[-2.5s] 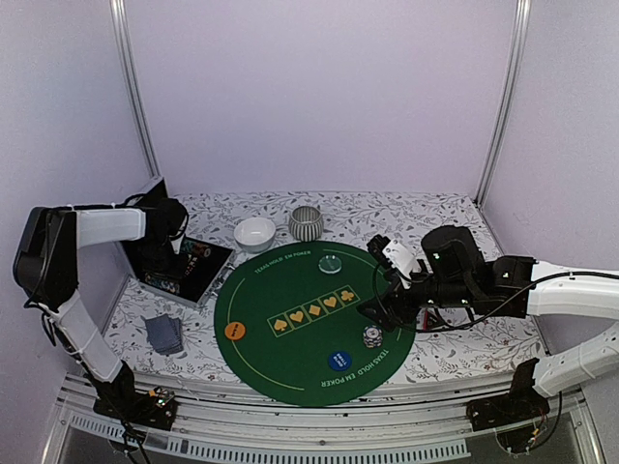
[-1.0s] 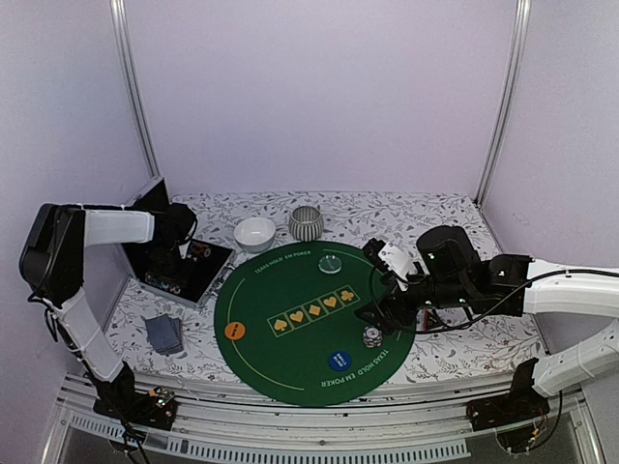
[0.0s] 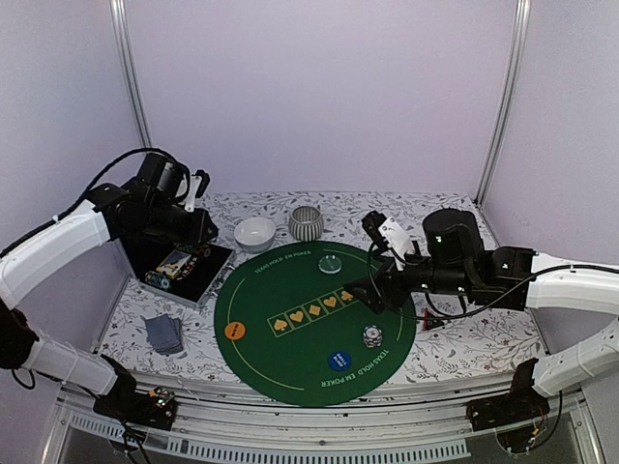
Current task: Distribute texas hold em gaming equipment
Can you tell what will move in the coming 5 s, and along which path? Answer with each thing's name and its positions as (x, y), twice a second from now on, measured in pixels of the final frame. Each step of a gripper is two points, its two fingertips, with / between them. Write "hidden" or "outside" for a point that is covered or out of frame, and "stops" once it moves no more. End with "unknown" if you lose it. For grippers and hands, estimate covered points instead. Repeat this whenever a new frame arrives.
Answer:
robot's left gripper: (206, 232)/(214, 233) (252, 261)/(258, 261) (253, 261)/(258, 260) (254, 262)/(259, 261) (255, 264)/(260, 263) (255, 265)/(260, 264) (259, 292)/(263, 291) (255, 345)/(260, 343) (260, 358)/(264, 356) (257, 357)/(264, 354) (251, 353)/(262, 351)
robot's right gripper: (344, 289)/(370, 257) (245, 283)/(269, 245) (241, 268)/(256, 246) (244, 268)/(256, 249) (245, 273)/(261, 247) (248, 272)/(258, 254) (253, 300)/(261, 282) (253, 354)/(261, 338) (258, 366)/(266, 352) (257, 364)/(265, 350) (254, 360)/(262, 346)

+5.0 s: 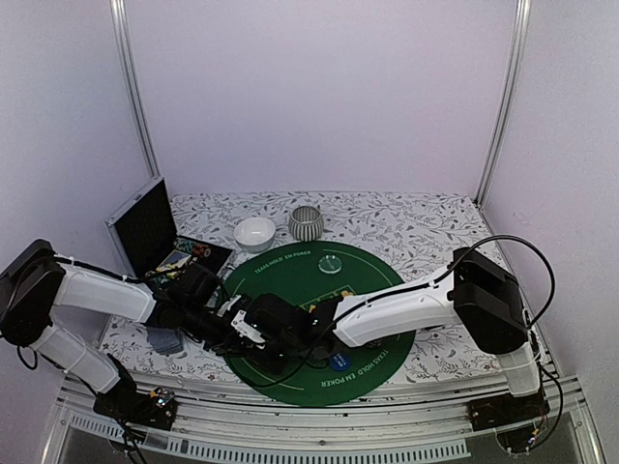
robot's left gripper: (251, 354)/(262, 351) (248, 353)/(260, 351) (250, 354)/(262, 352) (251, 353)/(263, 352) (251, 351)/(265, 351) (242, 335)/(262, 339) (235, 335)/(255, 341) (237, 345)/(253, 349) (234, 331)/(253, 337) (241, 340)/(272, 367) (244, 347)/(272, 379)
robot's right gripper: (254, 361)/(262, 346) (252, 360)/(260, 346) (253, 361)/(261, 347) (252, 362)/(262, 343) (249, 366)/(265, 336) (275, 379)/(288, 350) (294, 372)/(307, 362) (278, 373)/(286, 369) (263, 360)/(271, 357) (296, 311)/(330, 300) (320, 310)/(356, 298)

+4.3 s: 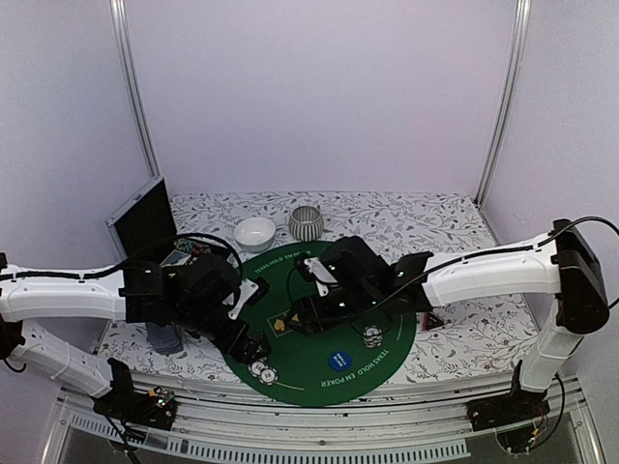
white and purple poker chips: (259, 365) hidden hidden hidden (238, 356) (241, 354) stops
robot's left gripper: (240, 330)/(270, 352) (241, 347)/(269, 378) (246, 351)/(274, 382) (236, 340)/(266, 367) (225, 330)/(255, 355) (229, 328)/(259, 346) (209, 372)/(225, 378) (219, 374)/(228, 378) (219, 364)/(228, 367) (220, 331)/(232, 335) (196, 243)/(216, 244)
robot's right gripper: (285, 325)/(307, 317) (318, 307)/(353, 296) (321, 315)/(356, 301) (320, 318)/(354, 302) (319, 317)/(353, 302) (319, 319)/(353, 304) (324, 315)/(358, 299) (328, 321)/(362, 304) (328, 321)/(362, 304) (339, 298)/(375, 283) (391, 267)/(427, 262)

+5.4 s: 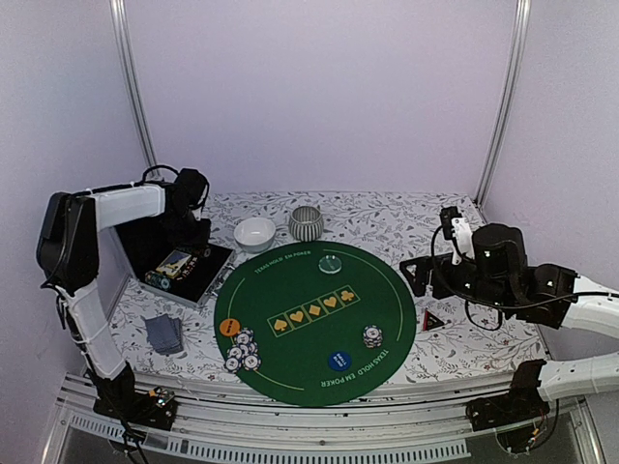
robot's left gripper: (190, 245)/(204, 245) (199, 243)/(211, 244) (198, 243)/(210, 245) (198, 245)/(210, 247) (200, 246)/(213, 248) (196, 246)/(209, 248) (198, 247)/(211, 248) (198, 249)/(212, 251) (194, 247)/(210, 249) (196, 248)/(210, 250) (203, 248)/(217, 251)
robot's right gripper: (401, 265)/(436, 259) (392, 276)/(428, 268) (390, 279)/(425, 271) (387, 284)/(422, 275) (385, 287)/(420, 277) (384, 287)/(419, 277) (384, 287)/(419, 278) (383, 290)/(417, 280) stops

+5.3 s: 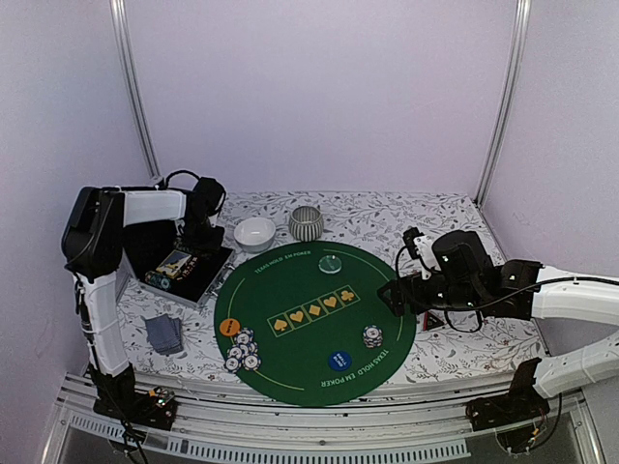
red and black poker chips: (201, 250) (201, 250) (201, 250) (201, 250) (201, 250) (201, 250) hidden hidden hidden hidden (253, 225)
robot's left gripper: (200, 247)/(214, 250) (196, 246)/(209, 249) (197, 246)/(211, 249) (201, 248)/(214, 250) (200, 247)/(213, 250) (198, 247)/(211, 250) (195, 246)/(209, 250) (197, 252)/(210, 255) (197, 251)/(206, 253) (189, 221)/(199, 222) (240, 220)/(249, 220)
robot's right gripper: (379, 292)/(413, 281) (379, 294)/(413, 282) (380, 294)/(414, 282) (378, 295)/(412, 283) (378, 296)/(412, 284) (376, 299)/(409, 286) (374, 303)/(407, 290) (372, 302)/(405, 288) (373, 303)/(405, 289) (371, 295)/(403, 280) (347, 267)/(378, 250)

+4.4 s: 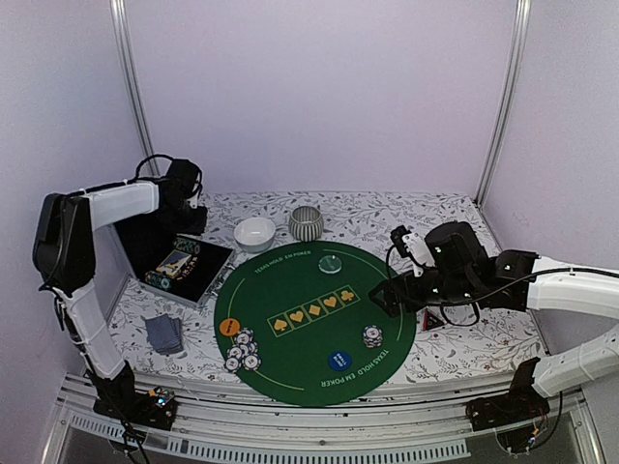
red and black poker chips: hidden (253, 225) (262, 262) (263, 276) hidden hidden (281, 358) (292, 359) hidden hidden hidden
robot's left gripper: (190, 229)/(199, 230) (226, 212)/(235, 212) (262, 266)/(269, 265) (262, 281)/(267, 279) (262, 275)/(268, 274) (269, 301)/(274, 299) (271, 348)/(277, 347) (288, 360)/(295, 360) stops
robot's right gripper: (370, 295)/(403, 281) (357, 273)/(388, 257) (281, 281)/(310, 246) (255, 289)/(273, 258) (259, 279)/(269, 264) (266, 307)/(279, 287) (302, 340)/(322, 312) (311, 343)/(331, 316) (292, 366)/(310, 340) (288, 369)/(301, 347) (286, 367)/(299, 346)

